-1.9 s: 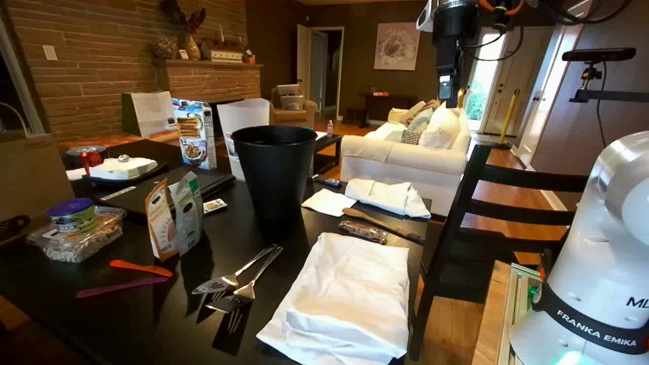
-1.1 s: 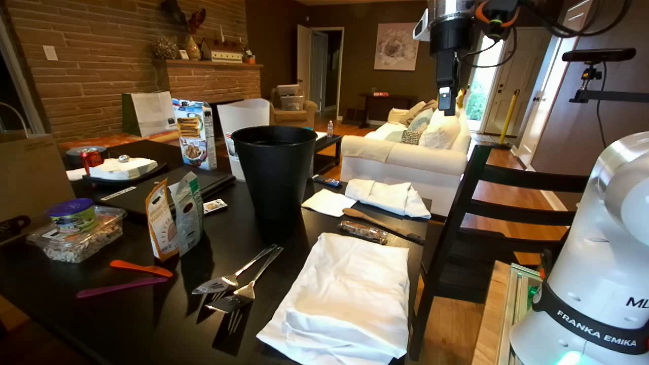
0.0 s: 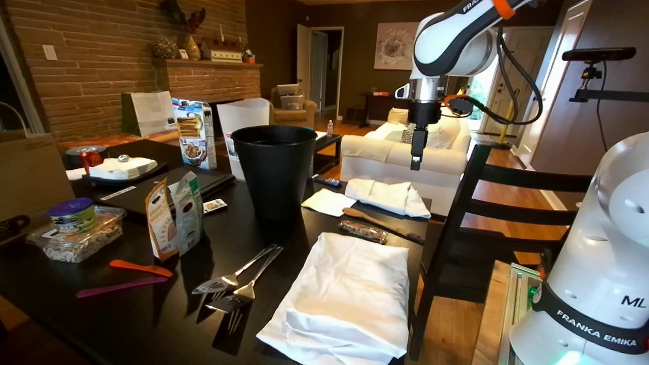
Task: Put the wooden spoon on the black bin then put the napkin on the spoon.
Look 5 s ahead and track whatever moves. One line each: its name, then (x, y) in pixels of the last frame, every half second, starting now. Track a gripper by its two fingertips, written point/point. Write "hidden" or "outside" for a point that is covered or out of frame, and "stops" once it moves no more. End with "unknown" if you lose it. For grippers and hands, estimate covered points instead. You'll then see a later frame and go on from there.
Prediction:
wooden spoon: (382, 225) (382, 225) (382, 225) (382, 225) (382, 225) (382, 225) (382, 225) (382, 225) (382, 225) (382, 224) (381, 207)
gripper: (418, 162)/(416, 170) (414, 165)/(409, 174) (402, 183)/(395, 194) (402, 201)/(391, 212) (398, 208)/(385, 217) (392, 213)/(379, 221) (387, 219)/(379, 224) (384, 222)/(382, 224) (387, 221)/(379, 226) (384, 224)/(381, 226) (382, 209)/(380, 211)

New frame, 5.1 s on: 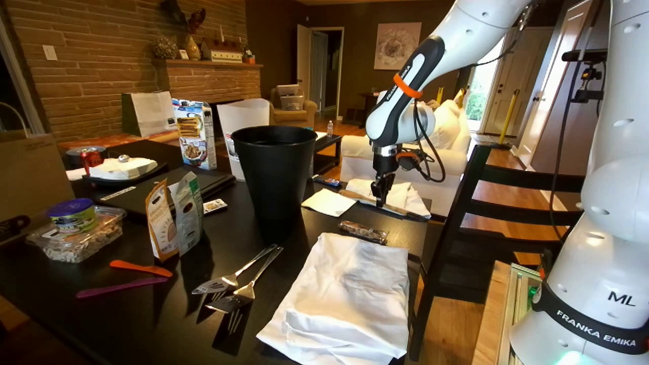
wooden spoon: (381, 205) (382, 162) (374, 140) (374, 140) (374, 140) (374, 140) (365, 134) (347, 127) (336, 125) (329, 127) (321, 124)
gripper: (383, 204)/(380, 206) (382, 160)/(379, 162) (375, 140)/(372, 141) (375, 140)/(372, 141) (375, 140)/(372, 141) (375, 140)/(372, 141) (367, 134)/(364, 135) (350, 122)/(345, 124) (335, 127)/(329, 129) (333, 126)/(327, 128) (325, 124)/(319, 125)

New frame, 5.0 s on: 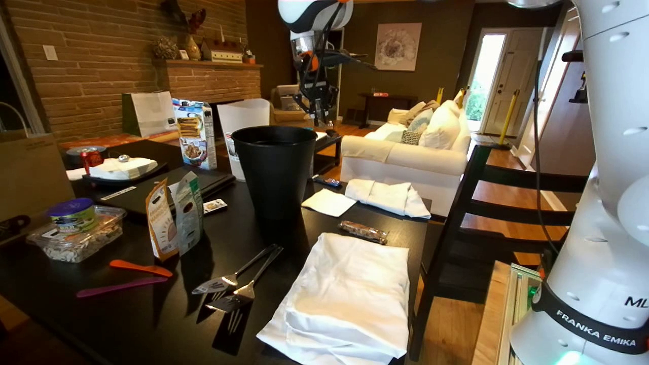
wooden spoon: (321, 124) (303, 122) (290, 125) (281, 127) (277, 129) (273, 131) stops
gripper: (325, 124)/(319, 125) (308, 127)/(302, 128) (294, 129)/(288, 129) (287, 130)/(281, 129) (282, 132)/(277, 131) (279, 133)/(274, 132) (277, 134)/(272, 133) (277, 134)/(270, 132) (284, 129)/(264, 126) (295, 108)/(269, 104) (326, 95)/(300, 96)

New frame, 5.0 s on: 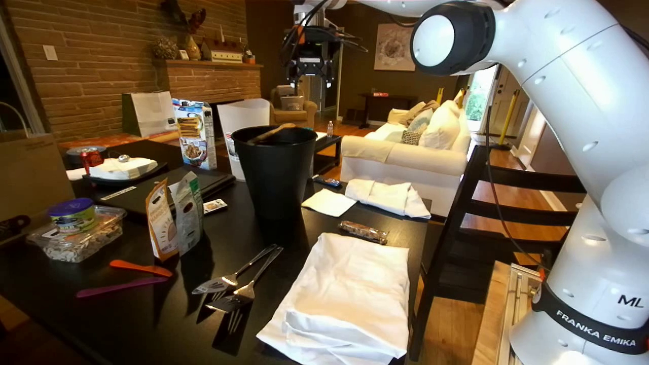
gripper: (326, 95)/(300, 96) (353, 95)/(327, 100) (357, 110)/(332, 115) (354, 124)/(330, 125) (366, 134)/(341, 135) (377, 151)/(351, 152) (375, 154)/(350, 156) (364, 171)/(342, 175) (362, 189)/(342, 194) (363, 197)/(343, 203) (360, 205)/(340, 211)

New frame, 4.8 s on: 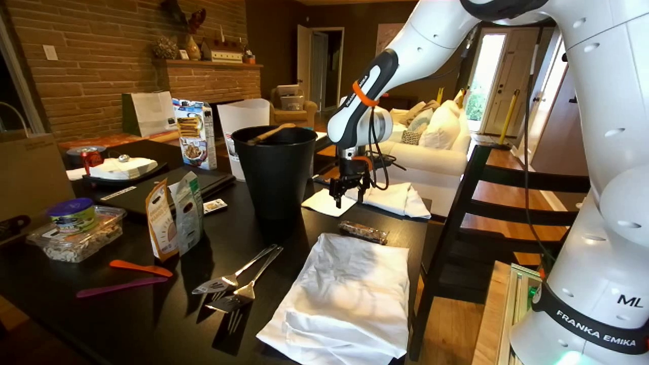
white paper napkin: (329, 203) (329, 203) (329, 203) (329, 203) (329, 202) (332, 193) (341, 186) (349, 178) (345, 155) (331, 125) (315, 109)
gripper: (360, 201)/(340, 207) (356, 210)/(339, 215) (351, 211)/(333, 217) (344, 214)/(334, 217) (339, 215)/(338, 215) (347, 200)/(346, 200) (356, 178)/(356, 179) (365, 160)/(365, 160) (363, 133)/(362, 133) (349, 101)/(349, 102) (333, 86)/(333, 86)

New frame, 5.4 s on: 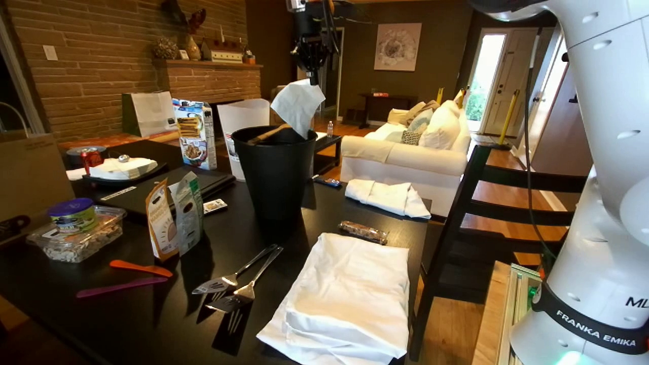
white paper napkin: (298, 106) (281, 90) (270, 94) (271, 104) (277, 109) (282, 114) (286, 119) (286, 122) (285, 124) (284, 127) (283, 130)
gripper: (316, 83)/(315, 84) (302, 70)/(301, 70) (290, 77)/(290, 77) (290, 88)/(290, 88) (297, 93)/(297, 93) (304, 101)/(304, 101) (310, 107)/(310, 107) (312, 111)/(311, 112) (309, 112)/(309, 113) (307, 117)/(307, 117) (306, 122)/(306, 123)

